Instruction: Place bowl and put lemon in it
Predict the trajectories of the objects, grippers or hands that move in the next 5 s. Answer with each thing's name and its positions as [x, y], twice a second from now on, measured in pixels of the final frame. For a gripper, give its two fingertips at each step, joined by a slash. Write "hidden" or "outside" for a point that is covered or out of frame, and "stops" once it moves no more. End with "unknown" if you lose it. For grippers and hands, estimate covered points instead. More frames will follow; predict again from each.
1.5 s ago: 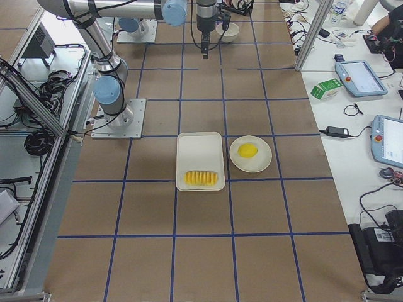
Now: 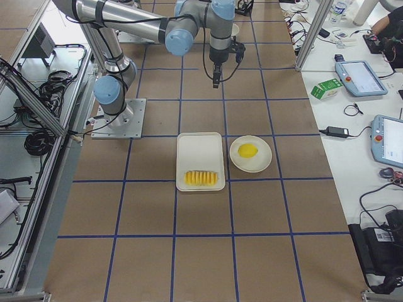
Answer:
white bowl: [227, 32] [227, 32] [227, 32] [227, 32] [227, 32] [227, 32] [227, 34] [227, 37] hidden hidden [223, 62]
yellow lemon: [247, 150] [247, 150] [247, 150] [247, 150] [247, 150] [247, 150] [246, 136] [245, 118] [242, 101] [237, 82] [231, 65]
right gripper: [215, 88]/[215, 82] [228, 112]/[228, 105] [242, 136]/[241, 128] [251, 154]/[250, 145] [250, 155]/[249, 146] [250, 156]/[248, 147] [248, 142]/[247, 133] [246, 124]/[245, 115] [243, 107]/[242, 99] [237, 87]/[237, 79] [231, 70]/[231, 62]
left gripper: outside outside outside [228, 23]/[228, 20] [226, 27]/[227, 24] [225, 31]/[226, 29] [225, 33]/[226, 31] [225, 35]/[226, 33] [224, 43]/[224, 41] [222, 53]/[222, 51] [220, 59]/[220, 57]

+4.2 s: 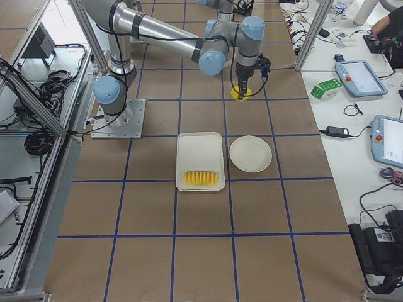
yellow lemon: [241, 93] [234, 71] [229, 60] [224, 50] [224, 53] [224, 56] [223, 59] stops
right gripper: [241, 99]/[241, 91] [234, 76]/[234, 68] [229, 65]/[229, 58] [225, 55]/[224, 49] [225, 58]/[224, 51] [225, 60]/[224, 54] [225, 63]/[224, 57] [224, 64]/[224, 58] [225, 62]/[225, 56] [222, 59]/[222, 54] [219, 56]/[219, 51]
left gripper: [223, 48]/[223, 46] [221, 58]/[221, 56] outside outside outside outside outside outside outside outside outside

